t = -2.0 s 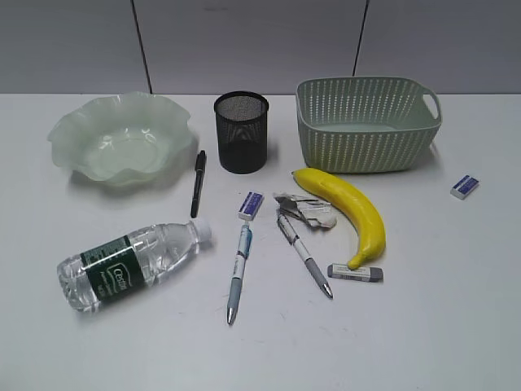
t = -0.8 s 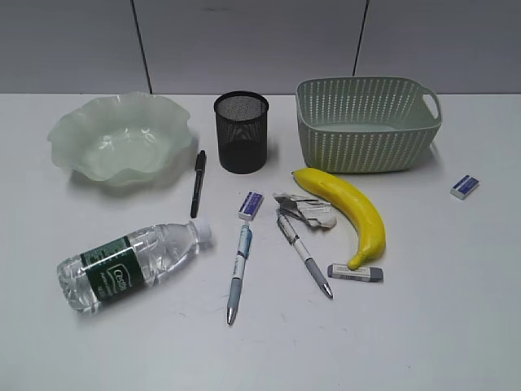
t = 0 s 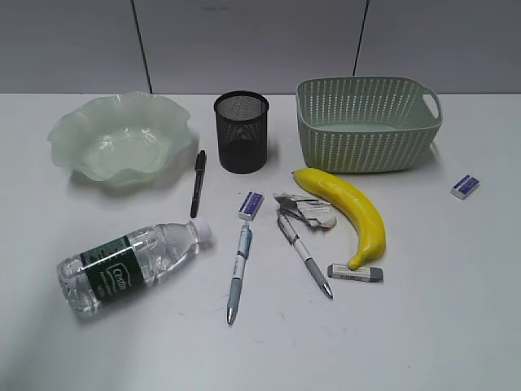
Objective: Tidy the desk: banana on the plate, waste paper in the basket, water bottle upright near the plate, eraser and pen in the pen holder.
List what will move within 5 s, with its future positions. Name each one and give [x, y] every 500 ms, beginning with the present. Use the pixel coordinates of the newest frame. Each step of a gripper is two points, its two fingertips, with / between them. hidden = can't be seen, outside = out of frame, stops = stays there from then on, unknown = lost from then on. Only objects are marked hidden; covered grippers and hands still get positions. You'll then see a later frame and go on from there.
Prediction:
yellow banana: [352, 210] [352, 210] [352, 210] [351, 209] [345, 201] [325, 120] [304, 40] hidden [120, 45] [125, 115] [125, 144]
robot's left gripper: outside [234, 111]/[250, 105] [331, 185]/[362, 184] [350, 222]/[385, 230] [352, 238]/[376, 244] [388, 223]/[416, 225] [424, 53]/[464, 47] outside [98, 80]/[121, 78] [136, 130]/[161, 123] [63, 79]/[101, 78]

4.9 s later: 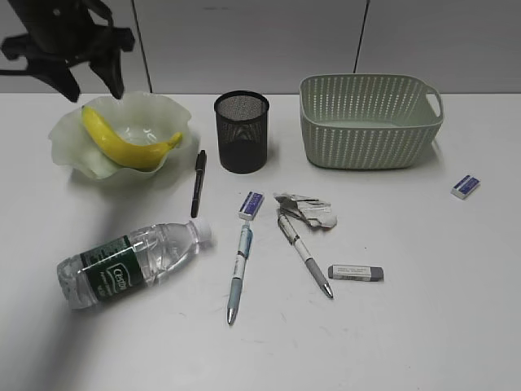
crumpled waste paper: [307, 210] [307, 210] [307, 210] [307, 210] [307, 210] [309, 175] [311, 133] [315, 93] [361, 120] [386, 134] [386, 134]
robot's left gripper: [81, 99]/[119, 97] outside outside stops
robot's right gripper: outside outside outside outside [424, 156]/[451, 122] [314, 190]/[336, 168] [306, 221]/[318, 211] [329, 117]/[330, 117] [380, 93]/[392, 88] [404, 80]/[452, 69] outside

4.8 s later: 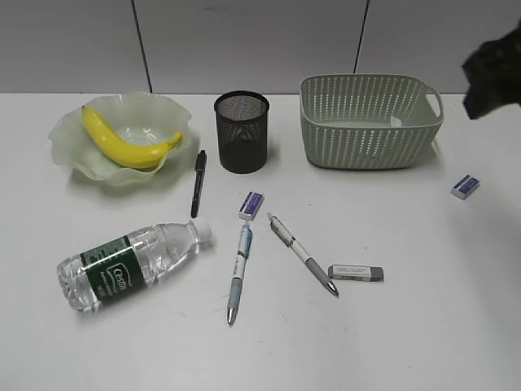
water bottle with green label: [131, 264] [131, 264] [131, 264] [131, 264] [131, 264] [131, 264] [132, 268] [115, 246] [86, 204] [70, 175] [98, 172]
robot's left gripper: outside outside outside outside/[23, 189] [136, 195]/[161, 224] [144, 220]/[167, 252] [151, 242]/[169, 267] [152, 229]/[175, 252] [88, 171]/[125, 187] [56, 146]/[98, 145] [73, 155]/[111, 152]
robot's right gripper: [471, 103]/[516, 94] outside outside stops

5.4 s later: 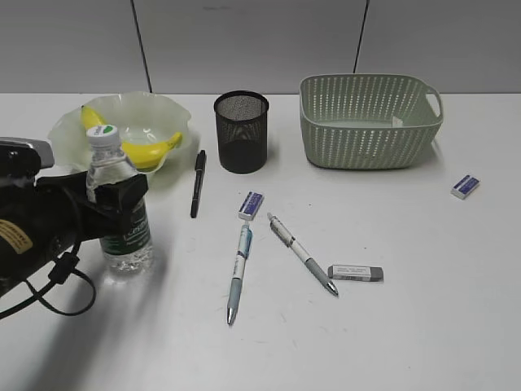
white pen with grey grip: [303, 254] [303, 254] [303, 254] [303, 254] [303, 254] [303, 254] [303, 254] [303, 254] [304, 254] [302, 229] [277, 130]
robot's left gripper: [110, 179]/[144, 183] [108, 177]/[143, 184] [98, 144]/[139, 152] [9, 59]/[56, 55] outside outside stops
robot's right gripper: outside outside outside outside outside outside [473, 141]/[508, 120] [304, 182]/[330, 165] [285, 238]/[310, 222] [292, 242]/[299, 237] [251, 59]/[261, 55]

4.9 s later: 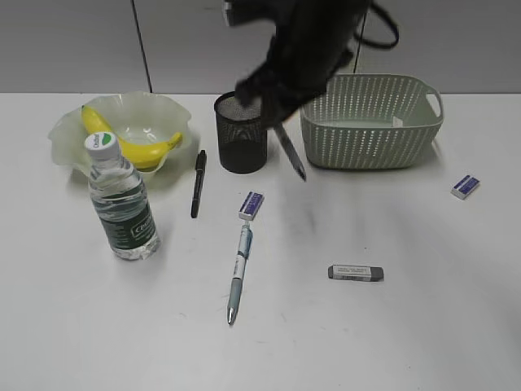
white pen with grey grip: [282, 134] [262, 116] [243, 98] [251, 113] [252, 118] stops
robot's left gripper: outside outside outside outside outside outside [156, 50]/[190, 43] [195, 132]/[225, 132] [188, 177]/[219, 182] [181, 182]/[210, 182] [188, 192]/[197, 193]
robot's right gripper: [269, 124]/[278, 120] [218, 40]/[227, 37] [209, 73]/[238, 61] [264, 53]/[305, 35] [451, 140]/[504, 109] outside stops

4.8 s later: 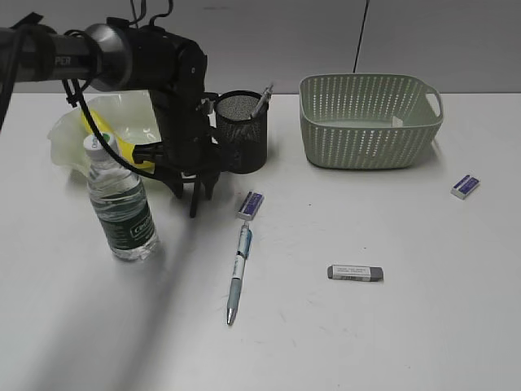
black pen: [198, 183] hidden hidden hidden hidden hidden hidden hidden [229, 30] [231, 46] [245, 128]
robot's left gripper: [183, 192]/[209, 193] [193, 169]/[197, 169] [204, 66]/[209, 65] [237, 19]/[242, 19] outside outside outside outside [235, 43]/[238, 43] [233, 63]/[236, 63] [240, 55]/[248, 56]

